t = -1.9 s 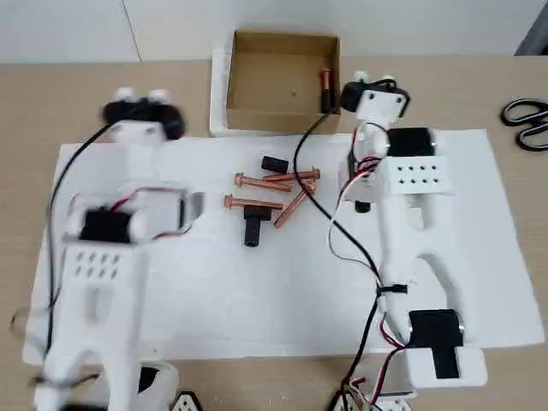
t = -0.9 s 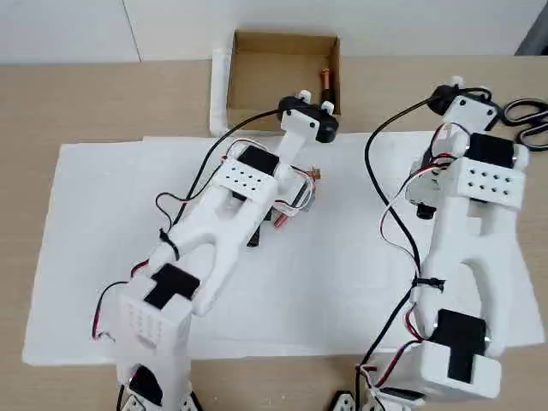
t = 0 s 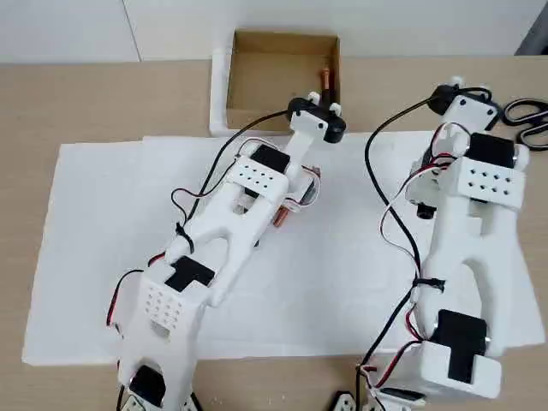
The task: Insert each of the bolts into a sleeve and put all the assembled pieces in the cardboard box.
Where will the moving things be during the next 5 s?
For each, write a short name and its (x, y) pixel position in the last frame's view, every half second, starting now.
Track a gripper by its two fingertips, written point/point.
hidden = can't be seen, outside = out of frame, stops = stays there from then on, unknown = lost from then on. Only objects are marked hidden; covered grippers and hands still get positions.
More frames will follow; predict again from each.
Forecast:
copper bolt: (293, 204) (295, 193) hidden (206, 187) (184, 206) (180, 209) (180, 209) (176, 205) (158, 190) (147, 194) (166, 188)
black sleeve: (427, 205) (427, 205) (417, 205) (411, 203) (394, 198) (390, 197) (390, 197) (390, 197) hidden (378, 226) (346, 228)
left gripper: (292, 192)/(303, 199) (295, 182)/(306, 187) (283, 153)/(294, 158) (216, 170)/(228, 174) (181, 193)/(193, 196) (173, 196)/(190, 198) (174, 191)/(189, 193) (172, 186)/(184, 188) (153, 170)/(165, 171) (141, 174)/(155, 175) (160, 174)/(174, 175)
right gripper: (420, 199)/(437, 204) (420, 199)/(437, 204) (409, 199)/(426, 203) (402, 197)/(420, 201) (386, 194)/(404, 196) (382, 193)/(400, 194) (382, 193)/(400, 194) (385, 193)/(403, 195) (393, 203)/(413, 202) (367, 229)/(388, 224) (336, 230)/(355, 224)

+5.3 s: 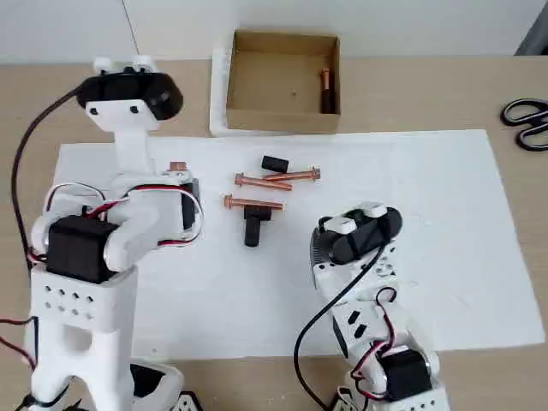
copper bolt: (178, 185) (202, 171) (227, 143) (231, 150) (235, 157) (236, 164) (230, 173) (248, 181) (253, 182) (256, 184) (259, 202)
black sleeve: (326, 229) (301, 221) (297, 210) (297, 211) (297, 212) (292, 216) (273, 231) (267, 235) stops
left gripper: (171, 175)/(185, 176) (195, 161)/(209, 163) (218, 135)/(235, 139) (222, 142)/(239, 146) (226, 149)/(244, 154) (227, 157)/(245, 162) (220, 166)/(238, 170) (240, 175)/(257, 178) (244, 174)/(261, 179) (247, 177)/(265, 182) (250, 196)/(268, 200)
right gripper: (317, 231)/(335, 223) (289, 221)/(308, 212) (285, 207)/(306, 197) (285, 208)/(306, 198) (285, 210)/(306, 199) (281, 214)/(301, 204) (262, 227)/(282, 218) (256, 233)/(275, 222) stops

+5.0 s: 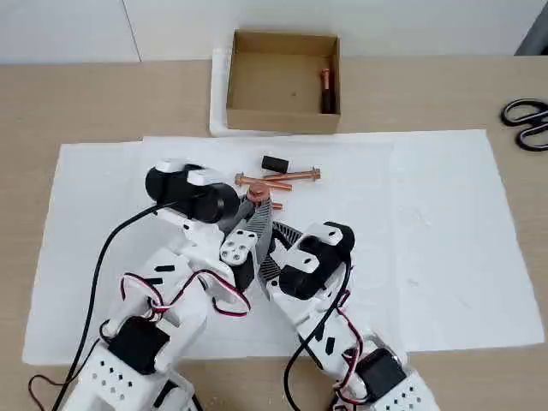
copper bolt: (259, 202) (259, 211) (260, 219) (273, 221) (295, 218) (325, 207) hidden hidden hidden hidden hidden
black sleeve: (266, 236) (266, 236) (266, 236) (277, 233) (296, 227) (324, 217) hidden hidden hidden hidden hidden
left gripper: (250, 196)/(268, 200) (248, 203)/(269, 209) (246, 210)/(269, 218) (196, 203)/(222, 206) (114, 186)/(143, 181) (93, 228)/(106, 226) (96, 239)/(110, 237) (99, 245)/(114, 244) (102, 252)/(117, 251) stops
right gripper: (256, 234)/(275, 223) (256, 234)/(275, 223) (256, 234)/(275, 223) (267, 229)/(286, 219) (285, 222)/(306, 213) (313, 212)/(335, 204) (336, 120)/(355, 113) (320, 99)/(338, 94) (305, 78)/(321, 74) (304, 93)/(321, 90) (300, 85)/(325, 80)

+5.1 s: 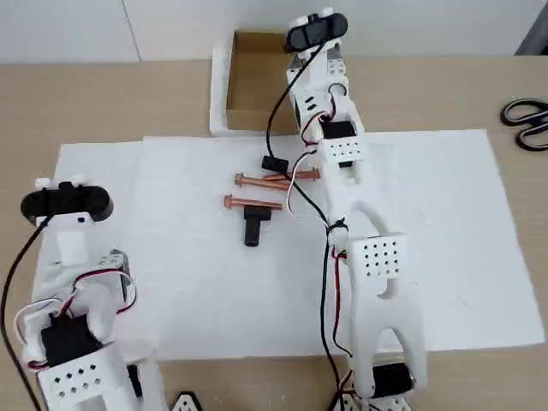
left gripper: (102, 252)/(117, 251) (102, 252)/(117, 251) (102, 252)/(117, 251) (102, 252)/(117, 251) (102, 253)/(117, 252) (103, 255)/(119, 254) (104, 255)/(119, 254) (104, 255)/(119, 254) (104, 255)/(119, 254) (113, 257)/(129, 256) (117, 257)/(132, 256)
right gripper: (299, 83)/(325, 78) (304, 52)/(331, 47) (319, 71)/(348, 67) (343, 94)/(374, 87) (367, 117)/(399, 107) (316, 180)/(345, 172) (284, 212)/(312, 207) (250, 227)/(277, 225) (240, 232)/(267, 231) (240, 234)/(266, 233) (240, 238)/(263, 236)

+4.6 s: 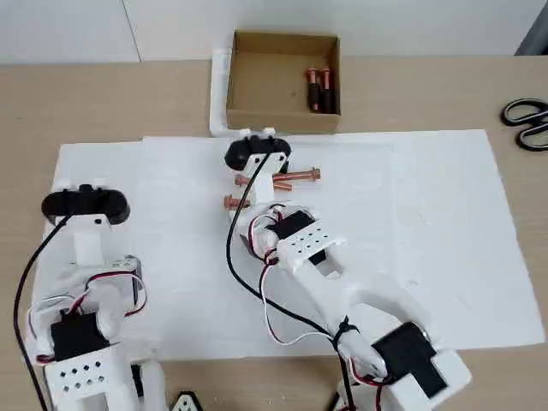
black sleeve: hidden (258, 212) (257, 211) (255, 213) (254, 224) stops
right gripper: (240, 235)/(266, 233) (240, 239)/(263, 237) (242, 239)/(260, 238) (253, 234)/(271, 232) (294, 221)/(312, 218) (331, 224)/(349, 223) (341, 239)/(358, 238) (342, 239)/(361, 238) (341, 238)/(365, 239) (338, 239)/(363, 241) (343, 240)/(364, 242)

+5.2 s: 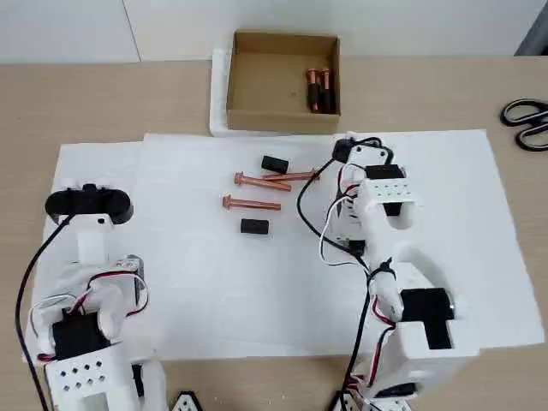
black sleeve: (356, 242) (358, 222) (372, 219) (378, 219) stops
copper bolt: (251, 204) (250, 203) (250, 203) (250, 203) (250, 203) (250, 203) (248, 204) (245, 205) (247, 193) (193, 183) (188, 219)
left gripper: (118, 257)/(134, 256) (118, 257)/(134, 256) (116, 242)/(133, 241) (181, 195)/(201, 182) (224, 210)/(243, 189) (229, 218)/(248, 193) (232, 215)/(248, 195) (236, 205)/(245, 197) (237, 191)/(247, 182) (187, 176)/(199, 176) (184, 210)/(195, 213)
right gripper: (347, 240)/(365, 241) (349, 218)/(367, 221) (364, 217)/(382, 217) (369, 217)/(387, 217) stops

